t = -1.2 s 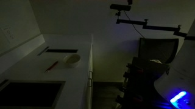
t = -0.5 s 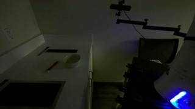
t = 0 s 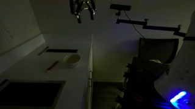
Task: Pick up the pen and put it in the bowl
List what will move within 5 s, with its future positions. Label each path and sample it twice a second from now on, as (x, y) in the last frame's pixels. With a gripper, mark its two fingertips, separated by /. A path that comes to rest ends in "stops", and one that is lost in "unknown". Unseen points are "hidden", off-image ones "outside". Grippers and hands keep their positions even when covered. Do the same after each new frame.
red pen: (52, 67) (52, 67) (52, 67) (52, 67) (52, 67) (52, 67) (52, 67) (52, 67) (51, 67) (52, 62) (57, 54)
gripper: (92, 20)/(80, 23) (70, 33)/(54, 35) (65, 35)/(49, 36) (67, 39)/(52, 40) (64, 51)/(51, 51) (60, 58)/(49, 57) (58, 61)/(48, 59) (57, 63)/(50, 62) (55, 65)/(53, 64) (54, 63)/(53, 63) (59, 52)/(58, 51)

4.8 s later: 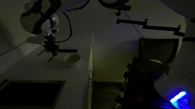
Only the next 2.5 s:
red pen: (53, 57) (63, 51) (70, 50) (72, 53) (73, 56) (74, 58)
gripper: (56, 55)/(54, 55) (65, 49)/(64, 49) (73, 47)/(71, 47) (78, 49)/(77, 49) (77, 52)/(76, 52) (78, 53)/(72, 53)

